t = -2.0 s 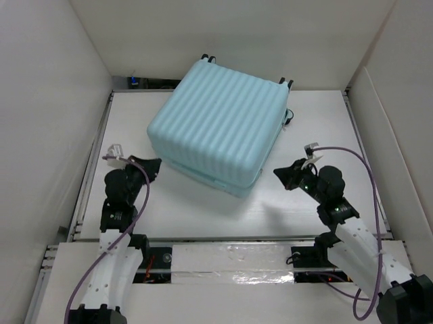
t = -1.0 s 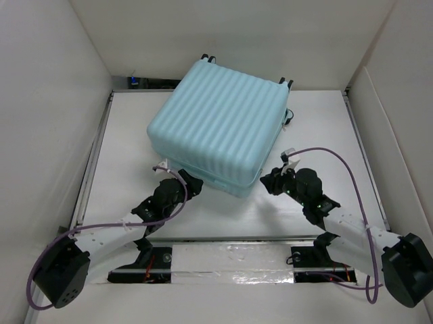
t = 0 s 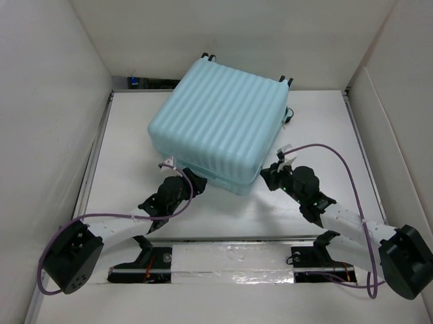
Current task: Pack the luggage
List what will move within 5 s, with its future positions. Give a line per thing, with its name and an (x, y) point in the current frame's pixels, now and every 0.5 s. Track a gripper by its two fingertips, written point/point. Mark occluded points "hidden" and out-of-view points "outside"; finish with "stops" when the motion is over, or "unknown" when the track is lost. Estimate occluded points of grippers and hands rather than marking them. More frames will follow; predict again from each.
robot's left gripper: (195, 182)/(205, 178) (194, 181)/(205, 177) (193, 182)/(206, 177) (193, 180)/(207, 175) (194, 176)/(207, 171) (194, 175)/(206, 171) (195, 175)/(206, 171) (196, 175)/(206, 171) (200, 172)/(208, 168) stops
robot's right gripper: (260, 170)/(260, 170) (261, 168)/(263, 167) (263, 164)/(263, 164) (264, 166)/(266, 165) (259, 173)/(264, 171) (261, 168)/(264, 167) (261, 167)/(264, 166) (260, 167)/(260, 167) (253, 188)/(253, 188) (267, 172)/(273, 172) (261, 170)/(268, 168)

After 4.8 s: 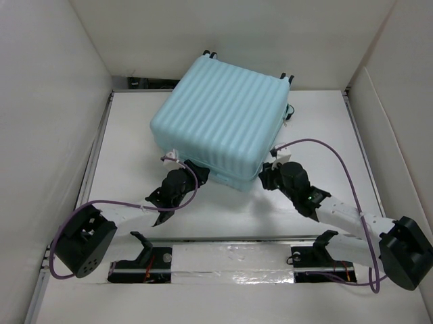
robot's left gripper: (200, 172)/(208, 169) (200, 172)/(208, 169) (200, 172)/(208, 169) (199, 172)/(207, 169) (201, 173)/(210, 170) (197, 171)/(204, 167) (190, 167)/(194, 166) (190, 166)/(193, 165) (192, 166)/(194, 165) stops
robot's right gripper: (259, 173)/(265, 171) (264, 162)/(268, 161) (263, 159)/(269, 158) (265, 166)/(270, 164) (260, 171)/(266, 168) (262, 167)/(267, 165) (250, 173)/(257, 168) (249, 168)/(254, 165) (251, 166)/(251, 166) (231, 200)/(231, 200) (220, 196)/(220, 196)

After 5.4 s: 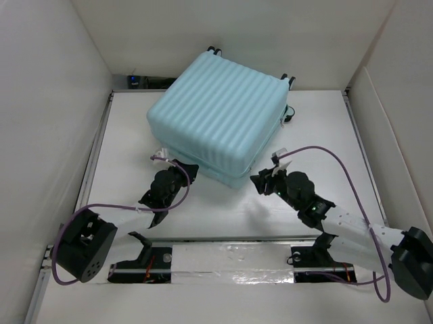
robot's left gripper: (196, 165)/(197, 164) (196, 165)/(198, 165) (196, 165)/(198, 165) (196, 165)/(198, 164) (196, 165)/(198, 164) (195, 164)/(197, 163) (201, 165)/(202, 164) (202, 166)/(203, 166) (201, 168)/(205, 167) (199, 167)/(206, 165) (205, 163)/(206, 163)
robot's right gripper: (251, 175)/(259, 171) (247, 179)/(253, 174) (246, 176)/(253, 170) (247, 172)/(248, 171) (247, 176)/(247, 176) (211, 207)/(211, 207) (199, 202)/(199, 202) (241, 190)/(249, 188) (240, 180)/(249, 177) (244, 178)/(244, 178) (235, 182)/(235, 182)

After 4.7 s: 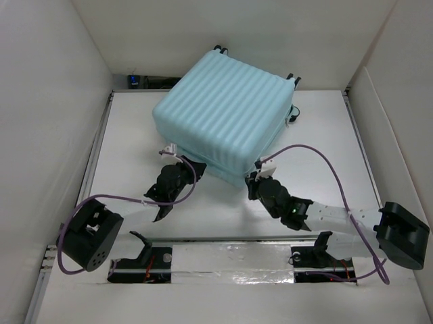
light blue ribbed suitcase: (224, 116) (225, 115) (225, 115) (226, 115) (226, 115) (226, 115) (229, 117) (227, 126) (224, 132) stops
robot's left gripper: (203, 164)/(205, 163) (204, 163)/(206, 163) (204, 164)/(206, 163) (184, 156)/(196, 151) (145, 113)/(153, 101) (144, 91)/(156, 78) (165, 118)/(176, 107) (161, 152)/(172, 141) (157, 160)/(170, 149) (155, 160)/(165, 151) (162, 176)/(171, 169)
robot's right gripper: (245, 179)/(245, 179) (228, 181)/(228, 181) (218, 175)/(218, 175) (214, 188)/(224, 183) (281, 141)/(281, 141) (293, 136)/(293, 136) (288, 127)/(288, 127) (279, 122)/(279, 122) (270, 116)/(281, 116) (292, 132)/(292, 132) (274, 173)/(278, 172)

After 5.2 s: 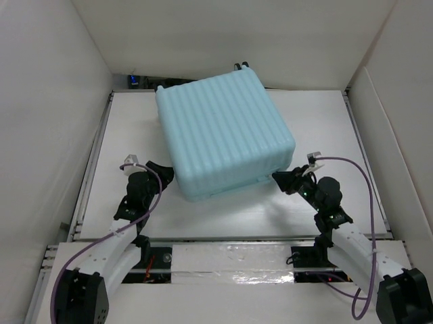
robot's left gripper: (164, 175)/(172, 168) (167, 170)/(174, 165) (168, 169)/(174, 164) (170, 170)/(176, 165) (171, 171)/(177, 166) (171, 172)/(178, 167) (172, 172)/(178, 167) (172, 172)/(178, 167) (172, 172)/(179, 167) (174, 171)/(179, 167) (176, 169)/(181, 166)
robot's right gripper: (272, 174)/(275, 173) (266, 175)/(269, 175) (264, 173)/(269, 172) (267, 170)/(267, 170) (269, 169)/(280, 168) (276, 163)/(282, 163) (276, 166)/(283, 165) (273, 171)/(277, 170) (273, 167)/(275, 167) (269, 172)/(269, 172) (216, 193)/(216, 193)

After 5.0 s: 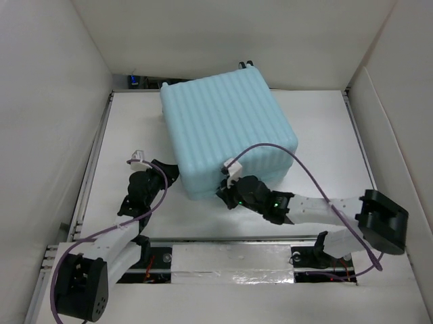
light blue ribbed suitcase: (225, 132) (241, 128) (252, 131) (253, 132) (253, 132) (250, 133) (241, 136) (225, 134) (218, 136) (218, 135) (221, 130)
robot's left gripper: (176, 169)/(181, 165) (189, 171)/(196, 167) (175, 146)/(189, 136) (166, 119)/(176, 104) (177, 107)/(187, 92) (183, 103)/(189, 92) (155, 127)/(160, 116) (142, 141)/(149, 132) (139, 141)/(146, 131) (137, 136)/(142, 126) (151, 145)/(159, 136)
robot's right gripper: (216, 193)/(216, 193) (209, 198)/(209, 198) (247, 205)/(247, 205) (247, 206)/(247, 206) (246, 206)/(246, 206) (246, 205)/(246, 205) (261, 205)/(261, 205) (265, 189)/(265, 189) (265, 192)/(265, 192) (244, 206)/(244, 206) (258, 185)/(258, 185)

